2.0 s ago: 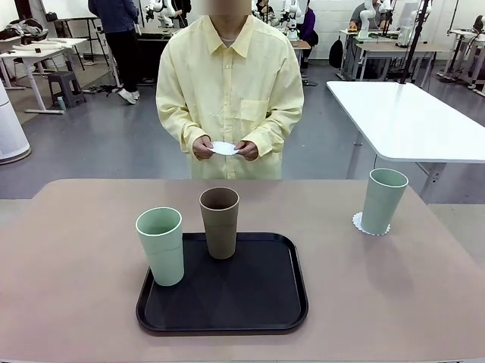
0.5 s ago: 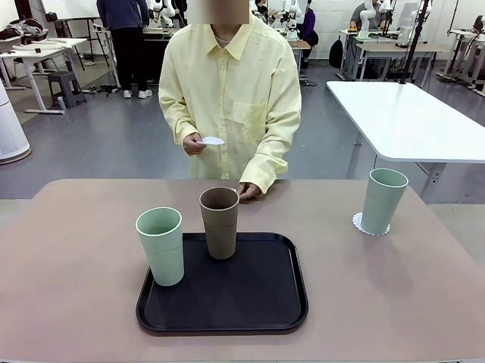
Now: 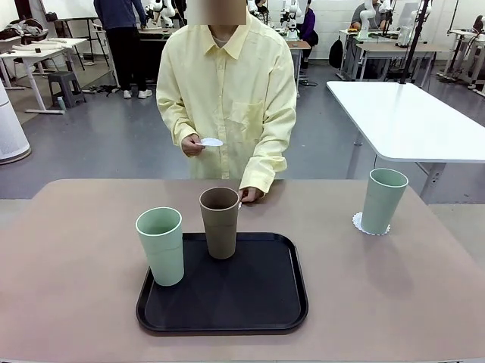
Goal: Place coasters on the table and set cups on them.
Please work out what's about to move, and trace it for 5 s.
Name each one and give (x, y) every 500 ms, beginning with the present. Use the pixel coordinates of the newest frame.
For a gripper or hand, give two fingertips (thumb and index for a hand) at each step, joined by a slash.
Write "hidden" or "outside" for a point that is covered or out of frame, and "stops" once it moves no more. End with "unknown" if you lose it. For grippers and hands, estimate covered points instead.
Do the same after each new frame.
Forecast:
white paper coaster: (209, 142) (210, 145) (207, 144) (206, 145) (213, 146) (221, 145) (224, 144) stops
hand on the left: (200, 143)/(205, 147) (200, 145)/(205, 150) (195, 141)/(202, 147) (195, 142)/(202, 148) (202, 143)/(209, 148) (210, 142)/(217, 148) (214, 141)/(221, 147) stops
hand on the right: (239, 197)/(242, 201) (233, 160)/(230, 165) (217, 142)/(209, 148) (215, 143)/(209, 149) (224, 144)/(217, 150) (230, 143)/(223, 149) (234, 143)/(226, 149) stops
robot's right gripper: outside outside outside outside outside outside outside (368, 171)/(375, 202) (320, 208)/(322, 239) (319, 202)/(322, 234) (320, 202)/(322, 235)

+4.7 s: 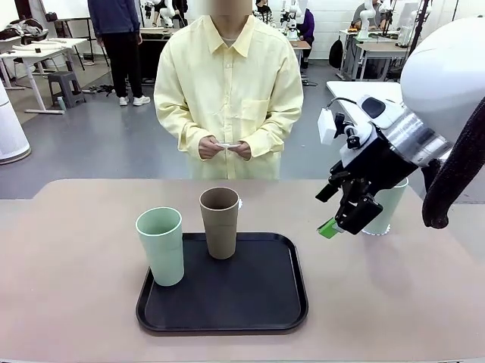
robot's right gripper: (320, 201)/(322, 234) (321, 199)/(321, 231) (262, 172)/(255, 199) (246, 170)/(243, 194) (245, 171)/(242, 195) (248, 177)/(247, 200) (252, 200)/(255, 227) (246, 212)/(247, 240) (250, 213)/(246, 238) (247, 213)/(244, 238) (238, 215)/(235, 238)

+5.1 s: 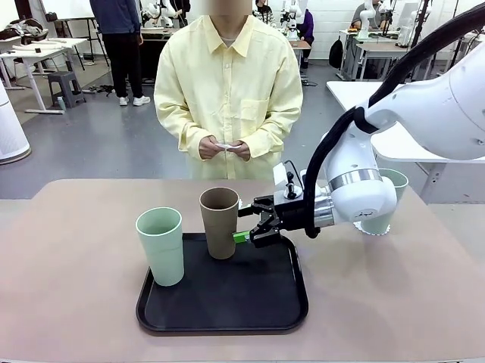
brown cup: (220, 222) (220, 222) (220, 222) (220, 222) (217, 221) (217, 212) (217, 158) (217, 163) (218, 144) (220, 137) (221, 145)
robot's right gripper: (237, 215)/(234, 238) (232, 217)/(229, 240) (225, 216)/(222, 238) (218, 220)/(215, 242) (208, 231)/(208, 235) (213, 213)/(210, 231) (213, 165)/(208, 182) (215, 169)/(209, 185) (217, 142)/(215, 156) stops

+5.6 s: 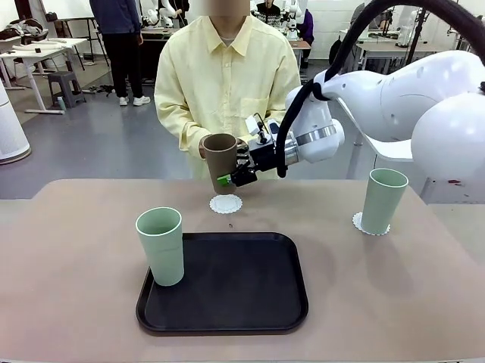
brown cup: (221, 163) (226, 167) (223, 175) (221, 180) stops
robot's right gripper: (217, 166)/(218, 181) (219, 172)/(222, 184) (217, 180)/(220, 193) (214, 183)/(218, 195) (216, 183)/(221, 197) (221, 185)/(225, 199) (230, 186)/(234, 199) (261, 178)/(257, 190) (318, 158)/(299, 170) (319, 142)/(294, 156) (324, 143)/(299, 156)

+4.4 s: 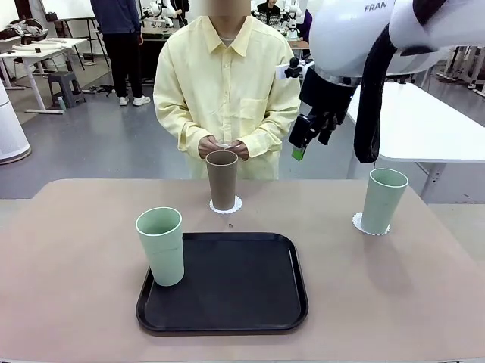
white paper coaster: (225, 146) (225, 146) (225, 146) (225, 146) (225, 146) (225, 146) (225, 146) (225, 146) (193, 161) (153, 181) (112, 200)
hand on the left: (217, 143)/(224, 149) (217, 143)/(224, 149) (217, 143)/(224, 149) (217, 143)/(224, 149) (217, 143)/(224, 149) (217, 143)/(224, 149) (217, 144)/(224, 150) (217, 143)/(224, 149) (186, 158)/(189, 162) (146, 176)/(144, 177) (107, 194)/(99, 193)
robot's right gripper: (321, 143)/(296, 157) (324, 143)/(299, 156) (324, 143)/(299, 156) (337, 149)/(309, 161) (428, 209)/(390, 213) (443, 217)/(404, 215) (457, 206)/(438, 200) outside outside outside outside

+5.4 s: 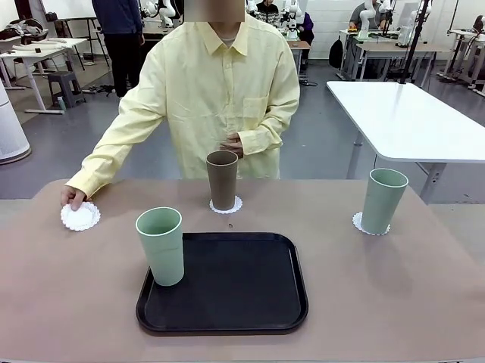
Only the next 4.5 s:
white paper coaster: (80, 216) (75, 221) stops
hand on the left: (75, 209)/(64, 206) (72, 207)/(63, 199) (156, 175)/(155, 177) (213, 155)/(217, 164) (215, 157)/(219, 166) (219, 163)/(223, 172) outside outside outside outside
hand on the right: (228, 137)/(221, 144) (225, 137)/(218, 144) (217, 143)/(210, 150) (214, 148)/(207, 155) (216, 151)/(210, 159) (224, 161)/(217, 169) outside outside outside outside
robot's left gripper: outside outside outside outside outside (7, 159)/(7, 156) (39, 180)/(45, 161) (45, 184)/(50, 164) (54, 188)/(66, 164) (90, 224)/(105, 195)

